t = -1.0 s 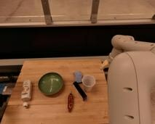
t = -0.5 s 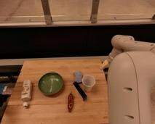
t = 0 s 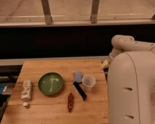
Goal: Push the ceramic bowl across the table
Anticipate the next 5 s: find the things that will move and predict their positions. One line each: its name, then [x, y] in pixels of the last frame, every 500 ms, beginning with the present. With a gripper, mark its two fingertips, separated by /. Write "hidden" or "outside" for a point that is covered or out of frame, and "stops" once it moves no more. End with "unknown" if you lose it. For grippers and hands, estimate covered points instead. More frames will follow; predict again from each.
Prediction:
robot's right gripper: [102, 70]/[117, 70] [102, 70]/[117, 70] [102, 70]/[117, 70] [102, 70]/[117, 70] [98, 68]/[112, 67] [92, 66]/[97, 65] [83, 65]/[84, 65] [83, 65]/[84, 65] [79, 67]/[80, 67] [68, 72]/[69, 71] [67, 76]/[68, 76]

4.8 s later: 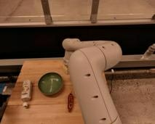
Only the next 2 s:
green ceramic bowl: [51, 84] [51, 84] [49, 85] [41, 88] [35, 91]
white plastic bottle: [26, 93] [26, 93] [26, 93] [24, 93] [17, 95]
robot's right gripper: [67, 75]/[68, 74] [66, 77]/[67, 77] [63, 80]/[64, 80] [57, 83]/[57, 82] [49, 85]/[50, 85]

